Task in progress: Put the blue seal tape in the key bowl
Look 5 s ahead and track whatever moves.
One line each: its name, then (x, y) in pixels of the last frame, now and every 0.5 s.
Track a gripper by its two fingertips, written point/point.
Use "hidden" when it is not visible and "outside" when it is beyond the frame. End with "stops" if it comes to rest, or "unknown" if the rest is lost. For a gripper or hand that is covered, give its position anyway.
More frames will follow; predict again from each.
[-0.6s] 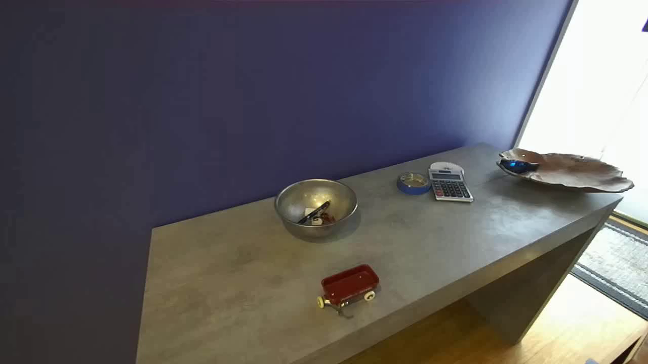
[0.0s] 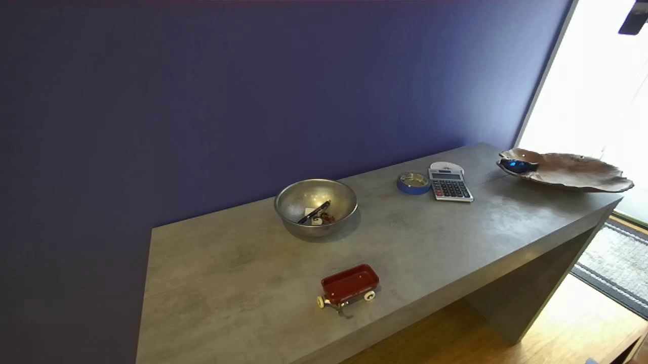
gripper: (647, 22)/(625, 33) (560, 89)/(533, 96) (538, 128)/(511, 136) (503, 135)/(468, 137) (469, 142)/(439, 147) (451, 149)/(428, 152) (434, 149)/(414, 155) (441, 154)/(422, 162) (444, 172)/(432, 184) (434, 155)/(426, 166) (432, 155)/(426, 166)

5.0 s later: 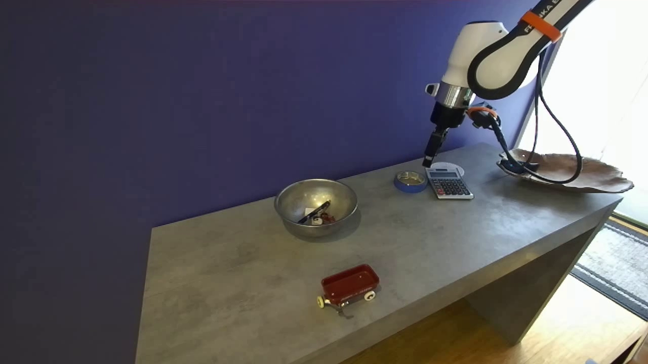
blue tape roll: (410, 181) (410, 181) (410, 181) (410, 181) (407, 180) (417, 171) (454, 149) (502, 144) (543, 142) (578, 141) (591, 151)
gripper: (432, 155)/(426, 166) (429, 157)/(422, 168) (421, 161)/(413, 171) (413, 170)/(408, 176) (411, 173)/(410, 175) (413, 166)/(413, 168) (453, 141)/(453, 142) (520, 140)/(518, 141) (535, 136)/(533, 137) (607, 136)/(603, 137) (608, 139)/(604, 141)

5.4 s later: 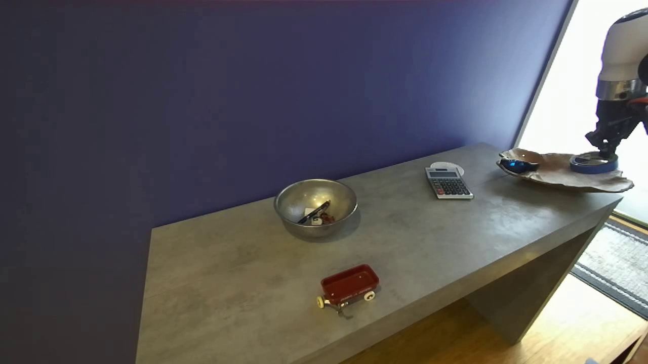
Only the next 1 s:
blue tape roll: (593, 163) (597, 174) (596, 176)
gripper: (607, 154)/(603, 156) (614, 162)/(607, 165) (610, 144)/(587, 152)

